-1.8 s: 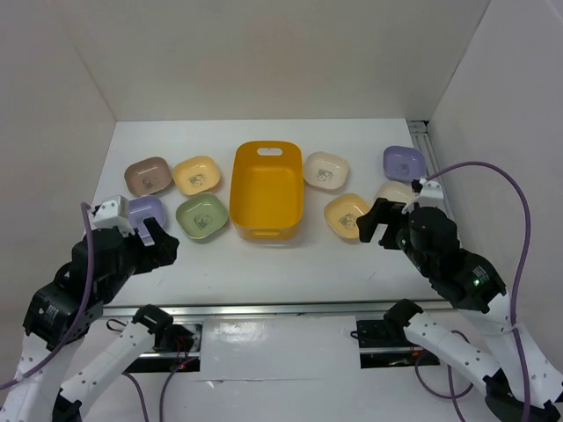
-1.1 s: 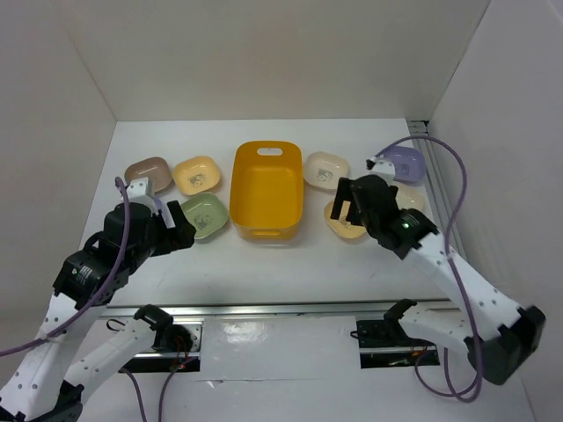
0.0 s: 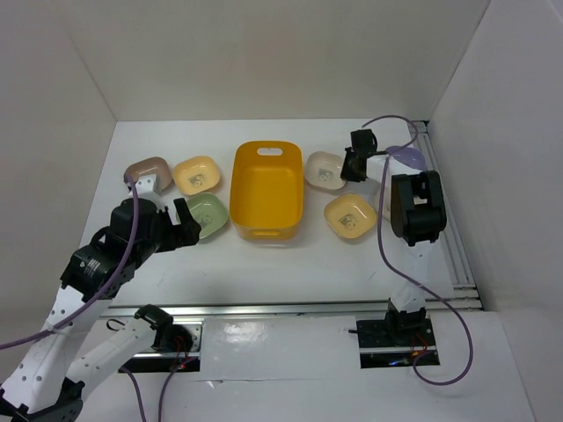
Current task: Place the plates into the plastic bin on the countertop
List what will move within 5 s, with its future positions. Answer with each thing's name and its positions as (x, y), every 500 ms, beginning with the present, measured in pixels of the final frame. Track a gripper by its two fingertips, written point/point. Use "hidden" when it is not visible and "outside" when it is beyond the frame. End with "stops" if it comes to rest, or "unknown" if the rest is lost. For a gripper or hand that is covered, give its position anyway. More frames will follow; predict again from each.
cream plate: (325, 171) (343, 152) (305, 120) (265, 161) (265, 184) (263, 189) stops
green plate: (201, 216) (201, 216) (201, 216) (201, 216) (201, 216) (201, 216) (201, 216) (202, 216) (202, 212) (201, 194) (230, 165)
robot's left gripper: (167, 230)/(199, 225) (167, 232)/(199, 227) (172, 230)/(204, 224) (174, 229)/(204, 223) (173, 227)/(204, 221) (169, 237)/(197, 223) (173, 248)/(194, 228) (178, 241)/(190, 227) (185, 230)/(186, 229) (183, 217)/(184, 216) (195, 169)/(196, 168)
robot's right gripper: (344, 178)/(347, 179) (364, 156)/(364, 156) (335, 118)/(335, 118) (287, 159)/(287, 159) (283, 181)/(285, 181) (253, 171)/(280, 170) (251, 156)/(280, 150) (253, 175)/(281, 167) (255, 173)/(283, 165) (256, 171)/(284, 163) (261, 165)/(290, 157)

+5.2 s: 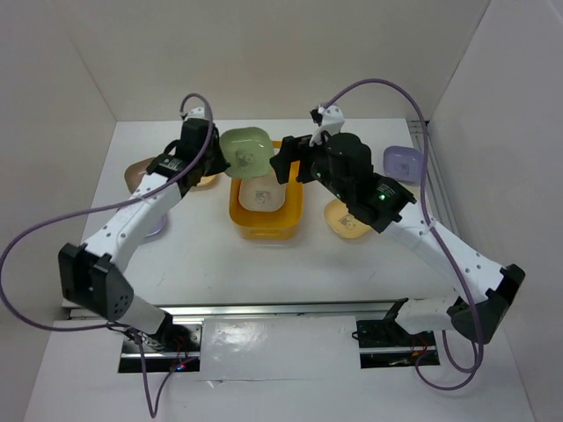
green plate: (246, 153) (267, 168) (262, 186) (262, 192) stops
yellow plate: (194, 170) (194, 170) (194, 170) (194, 170) (194, 170) (195, 170) (196, 169) (196, 157) (215, 141) (265, 156) (263, 179)
robot's left gripper: (223, 161)/(224, 161) (246, 170)/(247, 170) (241, 175)/(249, 174) (223, 164)/(250, 158) (190, 152)/(213, 141) (203, 162)/(221, 154) (212, 166)/(216, 164) (213, 146)/(215, 145) (223, 111)/(224, 111) (289, 153)/(290, 153) (283, 170)/(283, 170)
robot's right gripper: (271, 159)/(302, 152) (288, 153)/(321, 146) (288, 157)/(321, 150) (286, 159)/(319, 151) (283, 172)/(313, 164) (289, 173)/(318, 165) (292, 171)/(321, 164) (295, 169)/(325, 162) (302, 163)/(334, 159) (315, 157)/(347, 156) (317, 157)/(349, 156)

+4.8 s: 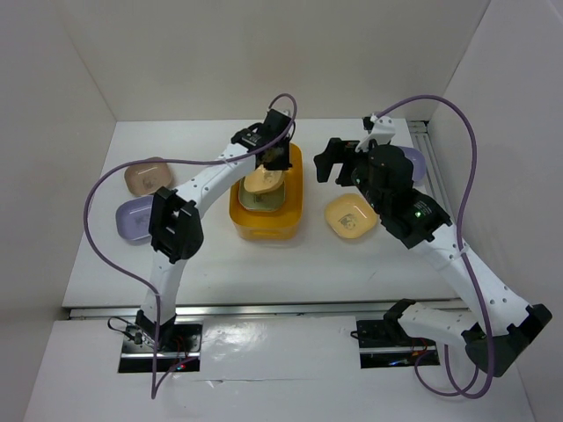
yellow plate: (264, 178) (260, 182) (263, 189) (263, 191) (263, 191) (263, 191) (263, 191) (263, 191) hidden hidden hidden
yellow plate: (350, 216) (350, 216) (350, 216) (350, 216) (344, 216) (330, 206) (297, 185) (267, 168) (263, 184) stops
robot's left gripper: (285, 168)/(286, 168) (280, 173)/(282, 173) (272, 163)/(298, 162) (255, 189)/(286, 191) (247, 197)/(279, 199) (235, 203)/(267, 204) (196, 216)/(224, 204) (184, 208)/(209, 190) (164, 201)/(187, 180) (137, 214)/(154, 187) (153, 213)/(170, 196)
robot's right gripper: (317, 156)/(350, 156) (316, 157)/(349, 156) (331, 201)/(360, 204) (348, 216)/(374, 230) (360, 236)/(362, 237) (366, 209)/(366, 209) (327, 156)/(327, 156) (290, 175)/(290, 175) (276, 175)/(284, 177) (256, 169)/(281, 171) (265, 176)/(290, 172)

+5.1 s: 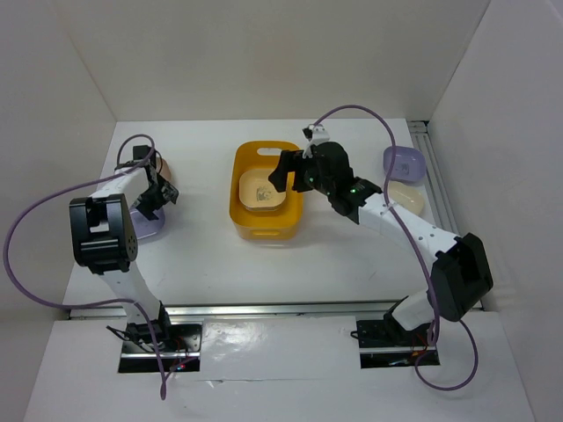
purple plate: (141, 218) (155, 226) (187, 206) (251, 163) (260, 177) (263, 187) stops
cream plate: (399, 203) (399, 203) (399, 203) (399, 203) (399, 203) (399, 203) (399, 203) (390, 201) (348, 186) (275, 147) (263, 179)
robot's left gripper: (156, 218)/(172, 202) (166, 218)/(168, 217) (189, 176)/(190, 176) (269, 143)/(270, 143) (279, 167)/(280, 167) (268, 173)/(290, 173) (246, 174)/(278, 175) (220, 205)/(253, 206) (186, 201)/(219, 194) (167, 210)/(201, 201) (155, 213)/(189, 203)
robot's right gripper: (269, 177)/(294, 174) (274, 171)/(299, 168) (290, 157)/(316, 156) (326, 148)/(354, 152) (344, 151)/(373, 157) (355, 174)/(382, 185) (362, 190)/(385, 201) (372, 203)/(373, 203) (328, 169)/(328, 169) (253, 151)/(253, 151) (243, 188)/(248, 185)

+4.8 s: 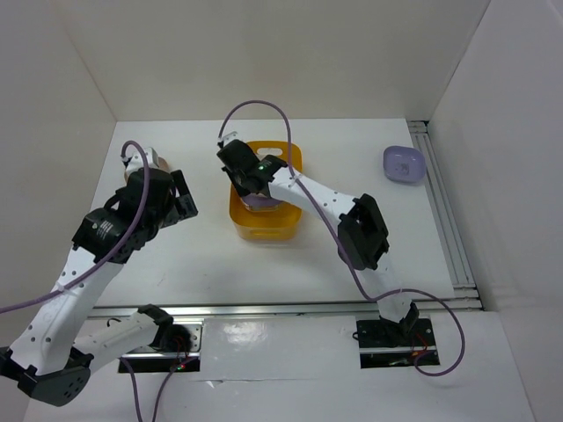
purple plate: (405, 164) (405, 164) (405, 164) (406, 164) (409, 164) (408, 164) (398, 162) (337, 144) (280, 136) (267, 158) (262, 186)
robot's left gripper: (157, 212)/(191, 202) (155, 213)/(189, 204) (165, 218)/(196, 206) (176, 216)/(205, 204) (178, 215)/(206, 203) (180, 214)/(209, 202) (182, 213)/(210, 202) (181, 213)/(209, 202) (179, 214)/(207, 202) (171, 213)/(199, 198) (169, 213)/(197, 198)
robot's right gripper: (246, 185)/(246, 185) (233, 193)/(255, 180) (334, 132)/(360, 133) (361, 164)/(383, 168) (363, 158)/(385, 163) (380, 152)/(403, 156) (387, 162)/(387, 162) (314, 140)/(314, 140) (247, 138)/(247, 138) (245, 163)/(245, 163) (229, 172)/(253, 169)

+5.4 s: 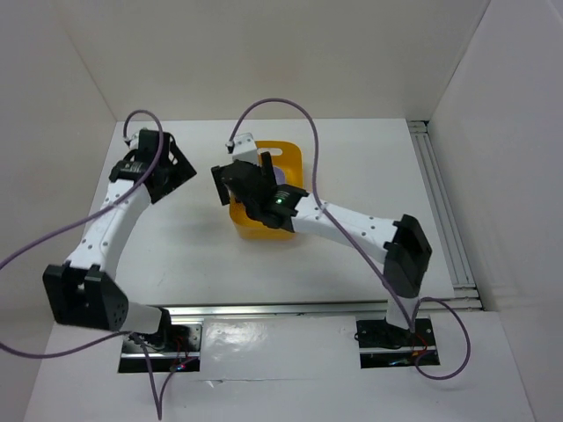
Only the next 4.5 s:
brown plate: hidden (147, 178) (147, 179) (184, 174) (247, 166) (259, 182) stops
robot's left gripper: (164, 193)/(189, 175) (167, 172)/(190, 161) (167, 180)/(173, 177) (178, 150)/(178, 150) (268, 153)/(268, 153) (280, 174)/(280, 174) (263, 175)/(292, 172) (201, 200)/(235, 196) (162, 240)/(195, 232) (162, 240)/(195, 230)
robot's right gripper: (228, 184)/(260, 175) (267, 205)/(299, 195) (273, 204)/(305, 195) (294, 193)/(328, 188) (343, 169)/(380, 174) (344, 174)/(381, 178) (335, 178)/(371, 180) (346, 185)/(382, 188) (368, 200)/(403, 205) (368, 202)/(403, 208)

